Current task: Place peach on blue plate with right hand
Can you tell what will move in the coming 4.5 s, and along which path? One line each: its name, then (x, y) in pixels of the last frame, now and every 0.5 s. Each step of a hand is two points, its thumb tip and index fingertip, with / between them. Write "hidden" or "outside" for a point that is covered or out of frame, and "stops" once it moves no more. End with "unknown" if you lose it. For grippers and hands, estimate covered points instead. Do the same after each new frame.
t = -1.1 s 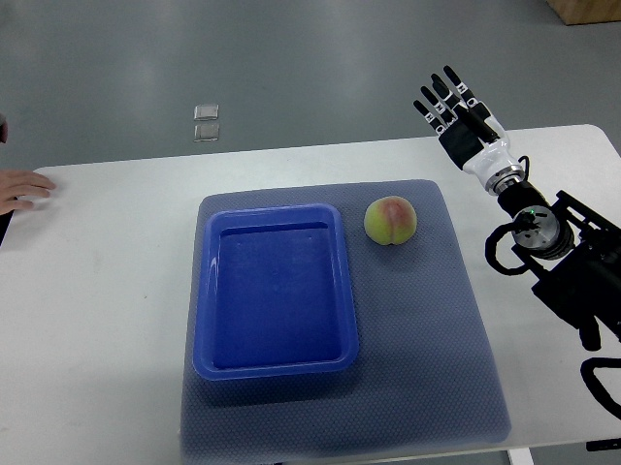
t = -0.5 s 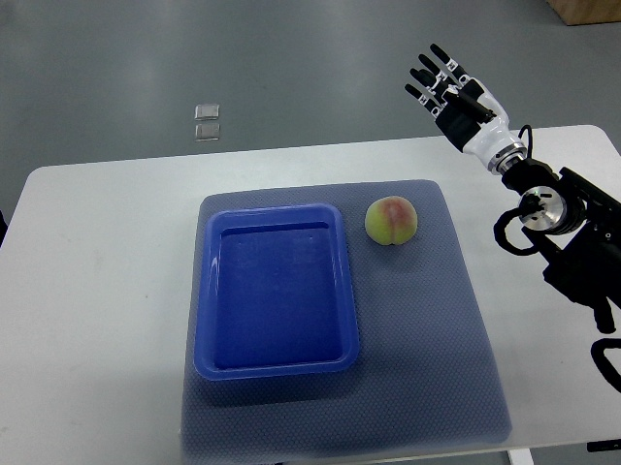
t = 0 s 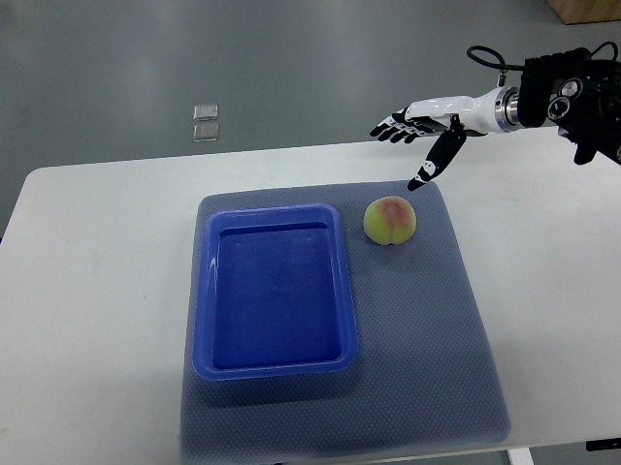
yellow-red peach: (390, 220) (390, 220) (390, 214) (387, 177) (345, 129) (249, 184) (265, 248) (265, 275) (265, 283) (262, 287)
right hand (black-and-white robot hand): (410, 188)/(373, 134) (404, 222)/(361, 177) (394, 244)/(358, 204) (385, 205)/(358, 176) (348, 162)/(312, 133) (256, 217)/(216, 191) (269, 276)/(236, 253) (268, 302)/(235, 278) (260, 291)/(217, 252) (249, 273)/(195, 220)

